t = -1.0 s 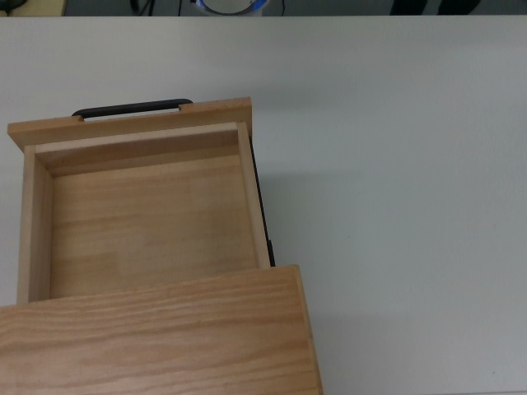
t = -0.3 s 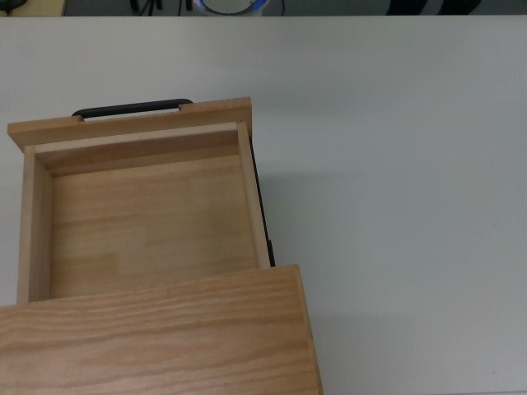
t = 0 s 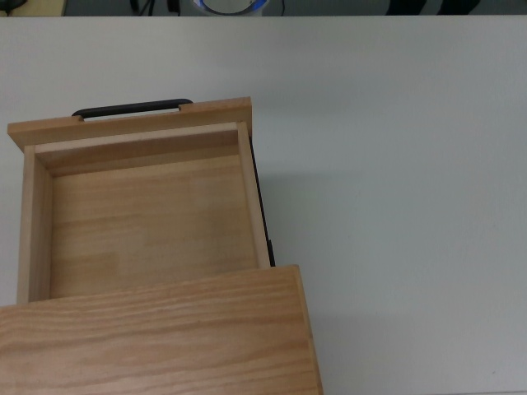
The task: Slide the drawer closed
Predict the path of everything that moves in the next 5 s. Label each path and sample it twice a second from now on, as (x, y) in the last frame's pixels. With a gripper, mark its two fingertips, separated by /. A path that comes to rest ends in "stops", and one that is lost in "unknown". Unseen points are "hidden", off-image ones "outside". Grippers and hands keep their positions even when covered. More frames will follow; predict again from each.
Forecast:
wooden drawer with black handle: (143, 209) (143, 209) (143, 209) (146, 276) (152, 369) (153, 387) stops
gripper: (174, 8)/(178, 9) (170, 52)/(170, 52) (161, 100)/(162, 100) (154, 156)/(155, 156) (157, 255)/(158, 255) (160, 280)/(161, 280) (163, 234)/(163, 234) (170, 106)/(171, 106) (171, 38)/(184, 38) (149, 34)/(200, 37) (140, 24)/(209, 29)

